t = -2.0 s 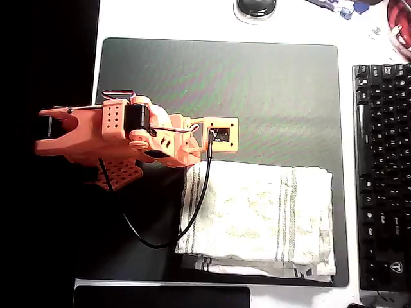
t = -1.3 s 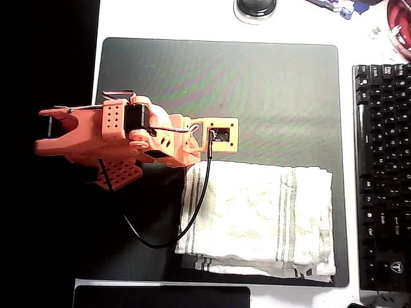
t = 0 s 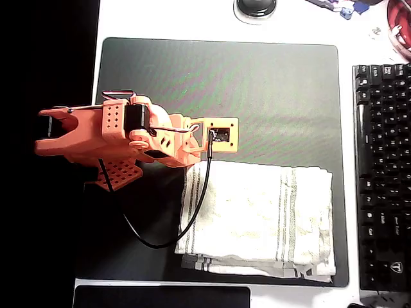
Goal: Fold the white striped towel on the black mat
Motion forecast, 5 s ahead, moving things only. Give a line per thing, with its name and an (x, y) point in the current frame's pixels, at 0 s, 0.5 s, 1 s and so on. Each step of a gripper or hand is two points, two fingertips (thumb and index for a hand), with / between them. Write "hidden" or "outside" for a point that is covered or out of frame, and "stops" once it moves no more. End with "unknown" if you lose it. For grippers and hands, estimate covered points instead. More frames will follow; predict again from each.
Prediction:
white striped towel: (257, 219) (257, 219) (257, 219) (257, 219) (257, 221) (258, 222) (265, 207) (271, 176) (269, 164) (268, 158) (268, 158)
orange robot gripper: (198, 161)/(200, 157) (198, 161)/(200, 157) (198, 161)/(200, 157) (198, 161)/(200, 157) (198, 163)/(200, 159) (197, 165)/(199, 162) (197, 167)/(199, 163) (200, 161)/(201, 157) (204, 155)/(206, 151) (204, 127)/(204, 121) (214, 88)/(212, 81)
human hand: outside outside outside outside outside outside (229, 168)/(246, 172) (247, 80)/(259, 67) outside outside outside

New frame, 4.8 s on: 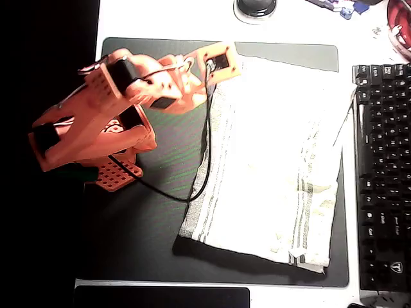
orange robot gripper: (205, 99)/(205, 93) (226, 71)/(223, 63) (243, 65)/(241, 51) (239, 67)/(239, 57) (233, 69)/(233, 61) (222, 67)/(223, 59) (228, 59)/(227, 45) (265, 69)/(261, 53) (266, 77)/(263, 59) (265, 79)/(263, 64) (265, 77)/(263, 66)
human hand: outside (19, 236)/(5, 243) (57, 219)/(40, 218) (56, 217)/(38, 214) (51, 214)/(33, 211) (37, 215)/(18, 212) (45, 213)/(27, 215) (94, 223)/(76, 225) (98, 225)/(80, 224) (96, 229)/(78, 224) (92, 230)/(73, 225)

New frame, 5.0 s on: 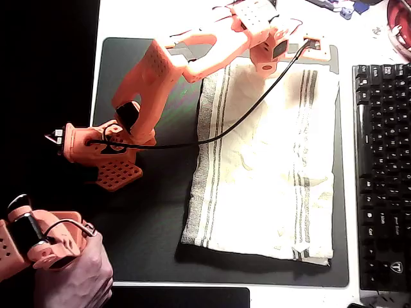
orange robot gripper: (265, 77)/(263, 66) (265, 70)/(263, 65) (264, 78)/(263, 72) (265, 95)/(265, 89) (265, 79)/(263, 71) (265, 79)/(263, 64) (266, 80)/(264, 64) (268, 78)/(266, 66) (268, 81)/(267, 71) (268, 85)/(268, 78) (264, 73)/(263, 68)
human hand: (92, 230)/(73, 225) (81, 234)/(63, 230) (62, 274)/(44, 276) (57, 287)/(38, 290) (79, 252)/(60, 249) (94, 227)/(76, 225) (100, 223)/(82, 221) (106, 223)/(88, 220) (103, 229)/(85, 226) (99, 237)/(79, 233) (72, 250)/(53, 246)

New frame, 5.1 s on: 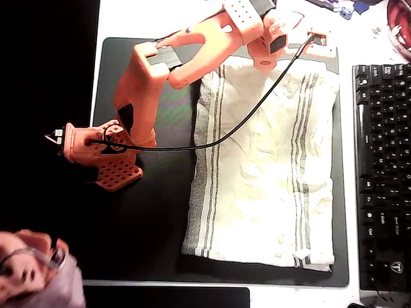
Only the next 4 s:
white striped towel: (262, 164) (262, 172) (261, 199) (260, 206) (259, 212) stops
orange robot gripper: (263, 70)/(262, 65) (263, 108)/(263, 103) (254, 168)/(256, 163) (243, 200)/(249, 192) (233, 231)/(242, 221) (219, 190)/(224, 180) (207, 157)/(208, 150) (201, 161)/(202, 157) (198, 161)/(200, 157)

